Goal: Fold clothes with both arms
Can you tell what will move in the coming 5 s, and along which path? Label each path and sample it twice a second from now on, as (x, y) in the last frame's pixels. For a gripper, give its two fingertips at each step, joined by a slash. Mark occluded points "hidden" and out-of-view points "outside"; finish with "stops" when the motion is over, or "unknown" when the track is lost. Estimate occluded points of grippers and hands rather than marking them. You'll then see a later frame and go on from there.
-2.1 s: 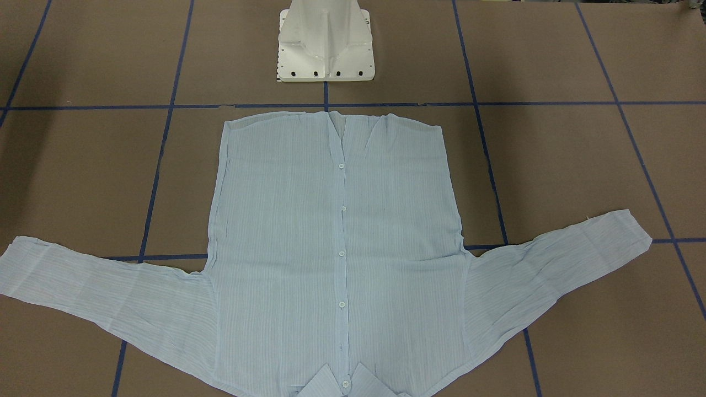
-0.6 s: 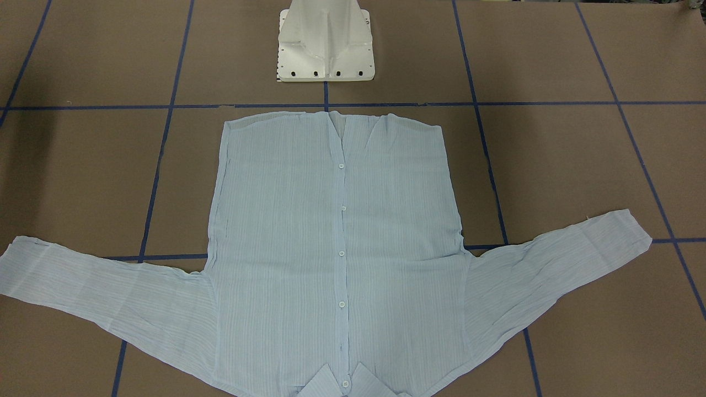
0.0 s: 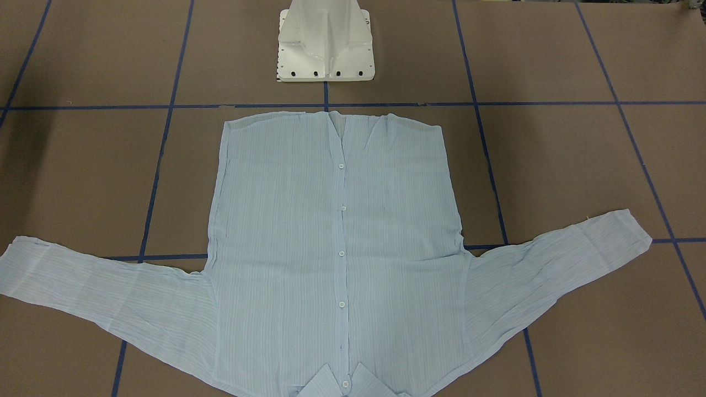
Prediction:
light blue button-up shirt: (335, 266) (335, 266) (335, 266) (335, 266) (335, 266) (335, 266) (335, 266) (338, 266) (346, 266) (353, 265) (358, 263)
robot's right gripper: outside outside outside (10, 264)/outside (14, 269)/outside (12, 267)/outside (5, 267)/(2, 267) (15, 270)/(15, 270) (91, 277)/(90, 277) (252, 261)/(251, 261) (352, 244)/(352, 244)

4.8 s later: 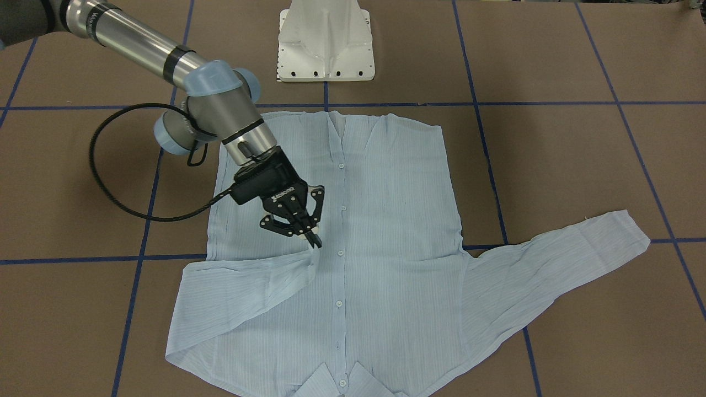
robot's left gripper: outside outside outside outside outside outside/(698, 159) (700, 196)/(663, 190) (677, 207)/(655, 206) (648, 213)/(627, 212) (632, 212)/(611, 210) (634, 213)/(613, 211)
robot's right gripper: (319, 248)/(319, 248) (377, 237)/(377, 237) (391, 235)/(388, 236) (414, 227)/(373, 236) (311, 256)/(263, 259) (152, 233)/(94, 246) outside outside stops

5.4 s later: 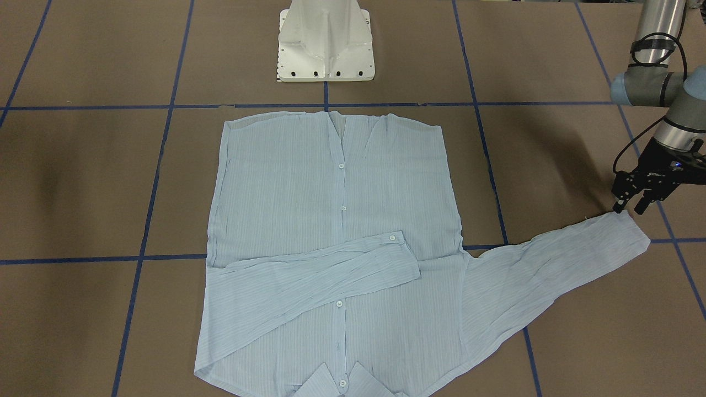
light blue button-up shirt: (362, 261) (362, 261) (362, 261) (361, 261) (360, 261) (354, 261) (348, 261) (343, 260) (338, 259) stops
robot's left gripper: (636, 213)/(615, 212) (635, 214)/(616, 212) (631, 214)/(613, 212) (623, 214)/(619, 214) (614, 213)/(614, 213) (578, 218)/(578, 218) (450, 235)/(450, 235) (331, 228)/(331, 228) (290, 221)/(289, 221) (276, 214)/(262, 210) (309, 206)/(272, 192)

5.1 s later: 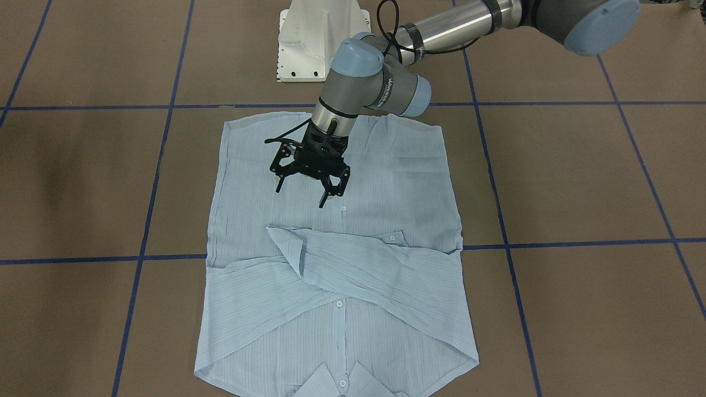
robot's left gripper: (319, 206)/(280, 192) (377, 216)/(338, 196) (441, 228)/(402, 204) (459, 231)/(419, 207) (461, 232)/(420, 207) (461, 232)/(421, 208) (461, 232)/(421, 208) (461, 232)/(420, 208) (460, 232)/(420, 207) (469, 222)/(428, 199) (483, 172)/(444, 154)
robot's right gripper: outside (101, 224)/(49, 237) (223, 258)/(175, 266) (289, 260)/(242, 266) (312, 261)/(269, 265) (310, 256)/(269, 258) (300, 254)/(261, 254) (274, 263)/(234, 266) (227, 294)/(180, 304) (213, 244)/(162, 255) (207, 171)/(161, 175)

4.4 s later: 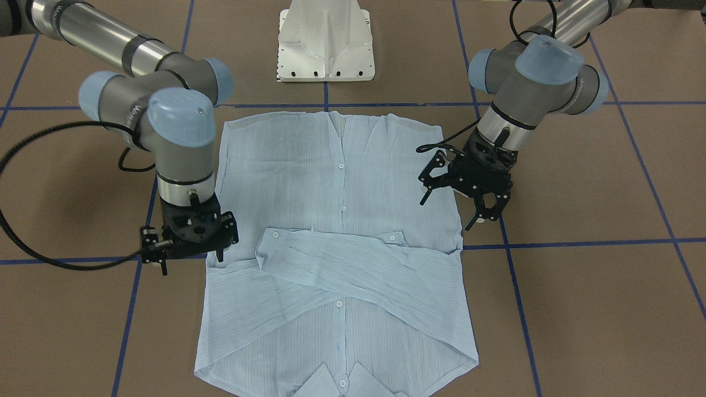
robot's left gripper: (464, 227)/(424, 204) (484, 186)/(444, 167) (462, 140)/(427, 129) (445, 125)/(416, 120) (440, 130)/(424, 128) (442, 131)/(426, 130) (442, 131)/(427, 130) (440, 131)/(429, 131) (433, 130)/(433, 130) (425, 129)/(425, 129) (420, 129)/(419, 129)
robot's right gripper: (219, 262)/(168, 274) (204, 186)/(155, 191) (222, 143)/(181, 145) (226, 132)/(188, 135) (226, 132)/(187, 135) (225, 132)/(187, 135) (225, 133)/(187, 135) (225, 133)/(187, 135) (224, 133)/(186, 135) (212, 129)/(175, 133) (209, 124)/(179, 127)

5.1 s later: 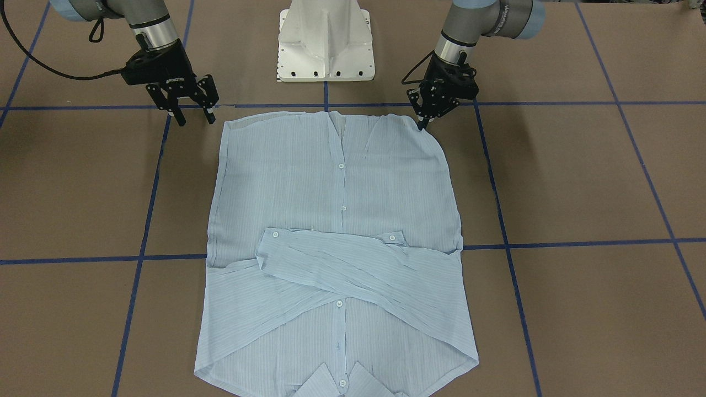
light blue button-up shirt: (336, 259) (336, 259) (336, 259) (336, 257) (333, 248) (330, 238) (328, 228) (327, 219) (325, 211) (324, 202) (325, 209)
robot's left gripper: (420, 130)/(420, 130) (420, 130)/(420, 130) (420, 129)/(420, 129) (421, 127)/(421, 127) (423, 126)/(423, 126) (422, 124)/(422, 124) (424, 70)/(424, 70) (428, 2)/(428, 2) (426, 65)/(425, 65) (434, 138)/(434, 138) (426, 220)/(425, 220)
robot's right gripper: (212, 124)/(184, 126) (229, 127)/(208, 127) (231, 128)/(214, 128) (235, 127)/(221, 127) (231, 130)/(224, 130) (227, 128)/(227, 128) (211, 58)/(211, 58) (197, 8)/(197, 8) (202, 41)/(202, 42) (216, 109)/(216, 109) (218, 194)/(218, 193)

